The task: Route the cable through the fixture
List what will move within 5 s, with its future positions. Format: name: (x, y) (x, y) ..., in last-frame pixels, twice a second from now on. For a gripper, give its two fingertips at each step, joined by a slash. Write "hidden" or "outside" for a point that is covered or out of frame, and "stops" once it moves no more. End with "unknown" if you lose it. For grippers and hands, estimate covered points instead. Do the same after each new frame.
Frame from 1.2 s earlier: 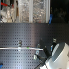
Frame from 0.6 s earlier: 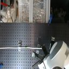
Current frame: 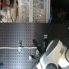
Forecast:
white cable with green tape: (34, 48) (33, 47) (33, 47) (33, 46) (32, 47) (32, 47) (32, 47) (32, 47) (32, 47) (32, 47) (32, 47)
robot's right gripper: (43, 34)/(43, 33) (41, 33)/(41, 33) (40, 33)/(40, 32) (39, 32)/(39, 31) (35, 28)/(36, 28) (34, 30)/(34, 29) (34, 31)/(34, 30) (34, 31)/(34, 31) (34, 31)/(34, 30) (35, 33)/(35, 32) (34, 32)/(34, 32)

